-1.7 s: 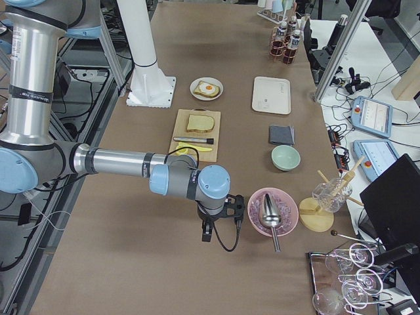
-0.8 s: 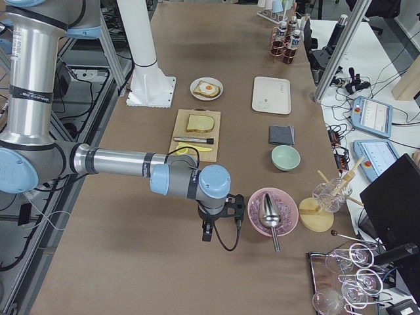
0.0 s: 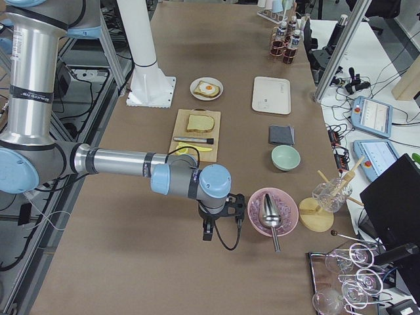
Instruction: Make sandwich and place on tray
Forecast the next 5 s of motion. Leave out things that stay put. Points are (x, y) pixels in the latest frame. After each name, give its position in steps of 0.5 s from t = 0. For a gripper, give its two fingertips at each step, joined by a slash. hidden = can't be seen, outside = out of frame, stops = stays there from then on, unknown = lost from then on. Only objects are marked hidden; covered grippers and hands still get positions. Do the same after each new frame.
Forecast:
robot's left gripper: outside/(224, 2) outside/(224, 2) outside/(225, 2) outside/(227, 1) outside/(229, 1) outside outside (251, 8)/(249, 10) (245, 21)/(243, 22) (243, 36)/(242, 40) (242, 40)/(241, 45)
robot's right gripper: (209, 211)/(207, 235) (209, 211)/(207, 235) (209, 211)/(207, 235) (209, 212)/(207, 236) (211, 210)/(210, 234) (231, 196)/(233, 219) (242, 175)/(247, 196) (244, 148)/(247, 166) (242, 123)/(241, 140) (235, 110)/(232, 126) (226, 108)/(222, 122)

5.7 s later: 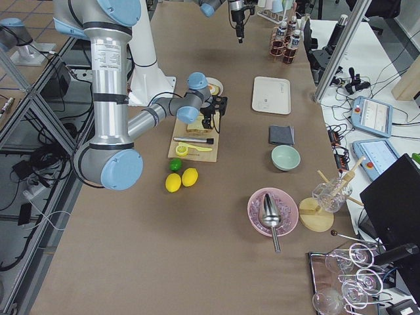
plain bread slice: (200, 123) (200, 123) (200, 123) (200, 123) (200, 123) (200, 121) (203, 113) (206, 104) (207, 96) (206, 89) (204, 82)
robot's right gripper: (214, 114)/(210, 129) (211, 119)/(208, 131) (209, 124)/(207, 134) (209, 126)/(207, 135) (208, 126)/(206, 135) (206, 128)/(205, 133) (207, 124)/(207, 125) (212, 112)/(212, 113) (215, 97)/(215, 98) (210, 84)/(210, 85) (209, 83)/(208, 84)

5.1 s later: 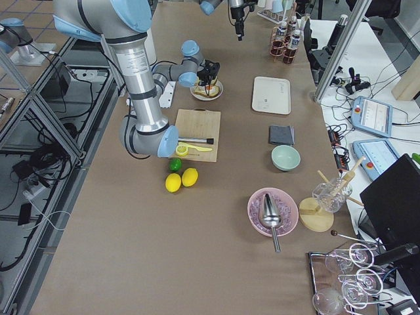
robot's left gripper: (242, 38)/(240, 42) (242, 38)/(240, 42) (242, 38)/(240, 42) (242, 38)/(240, 42) (242, 38)/(240, 43) (242, 38)/(240, 43) (241, 40)/(239, 44) (233, 48)/(232, 52) (227, 55)/(226, 59) (225, 57)/(224, 62) (224, 60)/(222, 65)
robot's right gripper: (209, 83)/(209, 85) (211, 87)/(211, 88) (211, 89)/(211, 90) (212, 89)/(211, 90) (212, 92)/(211, 93) (213, 87)/(211, 93) (221, 80)/(216, 92) (232, 102)/(230, 115) (238, 139)/(238, 154) (235, 170)/(237, 189) (223, 197)/(223, 220)

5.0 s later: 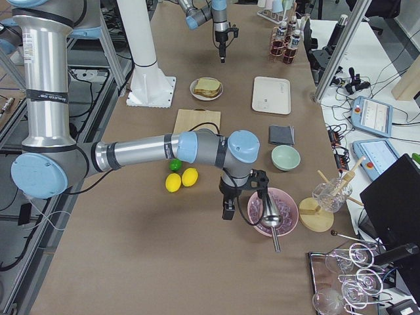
plain bread slice: (207, 85) (207, 85) (207, 85) (207, 85) (207, 85) (207, 85) (207, 85) (207, 85) (206, 85) (205, 85) (217, 81)
round white plate: (206, 89) (206, 89) (206, 89) (206, 89) (206, 89) (206, 89) (206, 89) (206, 89) (206, 89) (205, 89) (217, 85)
bread slice with fried egg: (207, 89) (207, 89) (207, 89) (207, 89) (207, 89) (207, 89) (207, 89) (207, 89) (206, 89) (205, 89) (217, 85)
robot's left gripper: (224, 59)/(223, 64) (220, 67)/(218, 72) (219, 71)/(217, 76) (214, 76)/(212, 78) (210, 77)/(209, 80) (209, 78)/(208, 80) (209, 79)/(208, 80) (209, 79)/(208, 80) (208, 80)/(208, 80) (208, 80)/(208, 80) (215, 75)/(215, 75)
robot's right gripper: (225, 195)/(225, 218) (216, 207)/(213, 230) stops

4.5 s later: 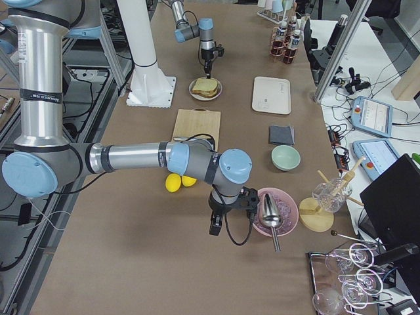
plain bread slice: (205, 85) (218, 81) (233, 75) (252, 78) (266, 81) (273, 86) (275, 89) stops
round white plate: (205, 89) (218, 85) (233, 79) (252, 81) (266, 85) (272, 89) (275, 92) stops
bread slice with fried egg: (205, 89) (218, 85) (233, 79) (252, 82) (266, 86) (272, 90) (275, 93) stops
robot's left gripper: (208, 80)/(208, 80) (215, 75)/(215, 75) (233, 70)/(233, 70) (252, 71)/(252, 71) (265, 77)/(265, 77) (270, 81)/(270, 81) (271, 81)/(271, 81) (271, 78)/(273, 82) (260, 63)/(262, 67) (241, 45)/(242, 48) (238, 21)/(236, 26)

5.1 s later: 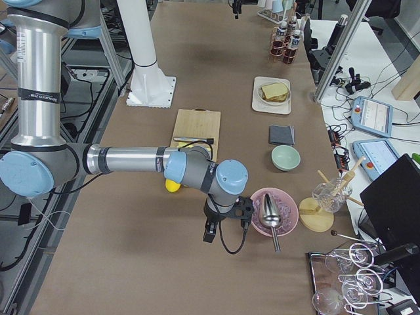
robot's left gripper: (239, 15)/(236, 20) outside outside stops
robot's right gripper: (211, 213)/(207, 237) (212, 217)/(208, 241) (213, 217)/(210, 241) (214, 217)/(210, 241) (214, 216)/(211, 240) (214, 219)/(213, 243) (214, 218)/(213, 243) (215, 213)/(213, 237) (217, 210)/(216, 234) (219, 209)/(219, 233) (222, 209)/(222, 232)

